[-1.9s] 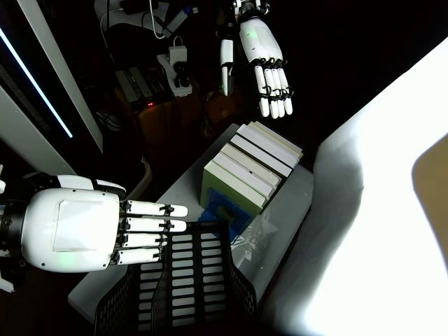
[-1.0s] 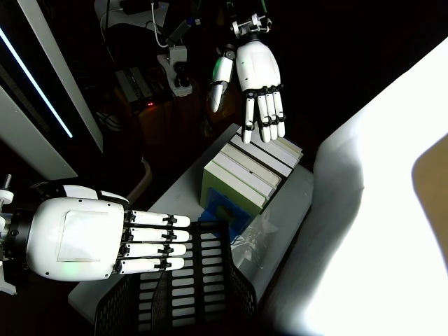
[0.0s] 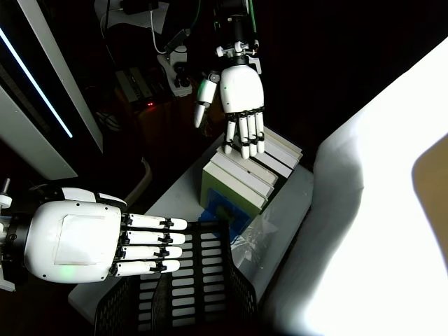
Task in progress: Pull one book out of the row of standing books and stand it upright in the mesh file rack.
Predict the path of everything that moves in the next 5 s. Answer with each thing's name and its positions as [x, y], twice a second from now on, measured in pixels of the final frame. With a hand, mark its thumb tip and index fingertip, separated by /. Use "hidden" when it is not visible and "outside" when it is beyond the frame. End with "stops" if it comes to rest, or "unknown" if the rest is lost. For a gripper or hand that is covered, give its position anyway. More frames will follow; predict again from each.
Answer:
beige book: [241, 179] [233, 174] [228, 171] [224, 168] [221, 165] [221, 165] [221, 165] [218, 163] stops
left robot hand: [127, 206]/[187, 225] [126, 206]/[184, 228] [126, 206]/[185, 229] [127, 207]/[184, 230] [127, 207]/[183, 232] [126, 207]/[182, 234] [125, 209]/[181, 235] [125, 209]/[181, 235] [121, 208]/[179, 234] [122, 199]/[183, 220] [134, 186]/[197, 191]
right robot hand: [197, 127]/[227, 153] [181, 119]/[215, 147] [173, 110]/[204, 141] [166, 103]/[196, 135] [160, 97]/[188, 130] [156, 93]/[182, 127] [156, 92]/[180, 122] [158, 89]/[182, 118] [170, 86]/[202, 121] [202, 77]/[247, 110] [239, 63]/[292, 89]

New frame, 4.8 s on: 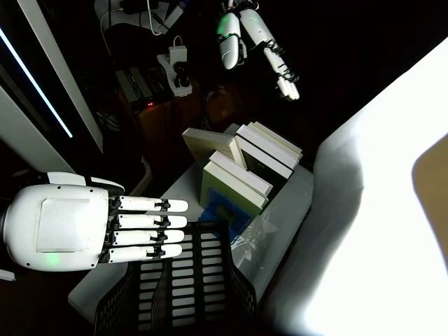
left robot hand: [125, 190]/[188, 206] [149, 181]/[211, 168] [173, 171]/[234, 131] [189, 166]/[244, 118] [204, 163]/[251, 111] [214, 157]/[256, 104] [219, 150]/[261, 96] [214, 153]/[268, 108] [216, 161]/[273, 119] [216, 161]/[272, 113] [213, 163]/[268, 111]
right robot hand: [229, 68]/[284, 97] [253, 55]/[305, 78] [278, 43]/[325, 60] [282, 46]/[330, 61] [280, 52]/[330, 67] [282, 50]/[328, 69] [285, 46]/[327, 71] [286, 45]/[321, 68] [288, 47]/[315, 66] [285, 45]/[323, 60] [282, 43]/[331, 57]

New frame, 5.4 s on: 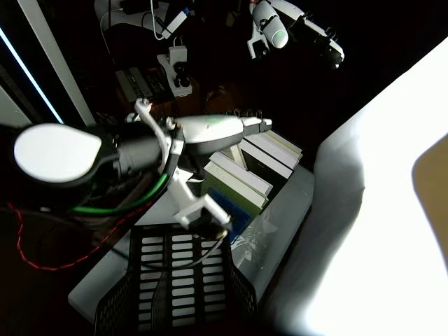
left robot hand: [204, 176]/[262, 123] [208, 165]/[258, 103] [222, 185]/[297, 136] [229, 192]/[317, 136] [234, 198]/[331, 138] [226, 224]/[320, 183] [220, 240]/[326, 217] [212, 219]/[318, 236] [206, 198]/[305, 215] [200, 170]/[273, 129] [204, 158]/[262, 116]
right robot hand: [280, 46]/[330, 64] [281, 47]/[330, 62] [280, 49]/[329, 63] [279, 49]/[329, 63] [278, 49]/[329, 64] [277, 48]/[329, 64] [274, 51]/[326, 67] [267, 59]/[320, 76] [267, 63]/[319, 79] [270, 64]/[321, 78] [272, 61]/[323, 76]

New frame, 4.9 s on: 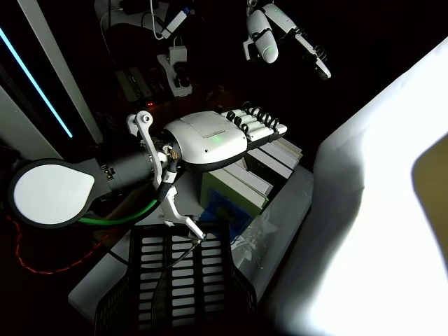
left robot hand: [203, 158]/[263, 114] [209, 160]/[253, 128] [208, 160]/[249, 128] [209, 163]/[246, 129] [209, 165]/[246, 131] [202, 153]/[247, 116] [197, 150]/[245, 111] [192, 151]/[240, 112] [185, 142]/[234, 97] [177, 132]/[228, 82] [176, 130]/[226, 80]
right robot hand: [272, 62]/[323, 77] [273, 56]/[328, 71] [277, 50]/[326, 67] [279, 47]/[318, 69] [279, 50]/[324, 68] [279, 52]/[326, 67] [279, 49]/[325, 67] [279, 44]/[332, 57] [278, 39]/[332, 51] [278, 34]/[331, 45] [277, 31]/[331, 42]

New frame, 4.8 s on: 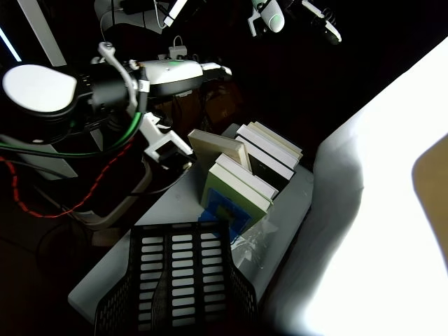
left robot hand: [172, 126]/[225, 73] [183, 137]/[227, 90] [190, 146]/[228, 103] [192, 151]/[228, 111] [195, 155]/[229, 119] [197, 160]/[232, 126] [197, 164]/[232, 132] [197, 165]/[232, 134] [198, 166]/[233, 136] [198, 167]/[234, 139] [199, 169]/[235, 141]
right robot hand: [277, 31]/[331, 42] [278, 31]/[331, 43] [278, 32]/[330, 43] [278, 32]/[329, 43] [278, 33]/[328, 44] [277, 34]/[327, 45] [279, 35]/[331, 46] [281, 38]/[335, 49] [281, 42]/[328, 55] [281, 46]/[315, 61] [283, 46]/[325, 65]

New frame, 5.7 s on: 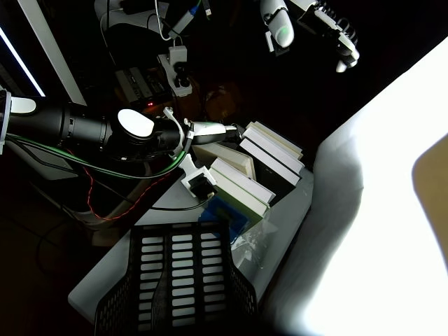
beige book: [224, 171] [224, 172] [225, 173] [225, 175] [225, 176] [224, 175] [221, 172] [221, 170] [226, 170] [231, 170] [234, 170]
left robot hand: [201, 171]/[237, 144] [201, 171]/[235, 147] [202, 171]/[234, 149] [207, 169]/[233, 153] [210, 168]/[231, 155] [208, 167]/[230, 154] [204, 166]/[227, 151] [203, 166]/[226, 147] [209, 167]/[232, 146] [215, 168]/[238, 144] [219, 169]/[242, 144]
right robot hand: [286, 46]/[339, 71] [285, 45]/[332, 67] [285, 44]/[329, 63] [285, 41]/[344, 61] [285, 39]/[356, 60] [284, 39]/[356, 60] [282, 42]/[353, 63] [280, 46]/[348, 67] [278, 50]/[345, 69] [276, 53]/[341, 71] [275, 55]/[339, 73]

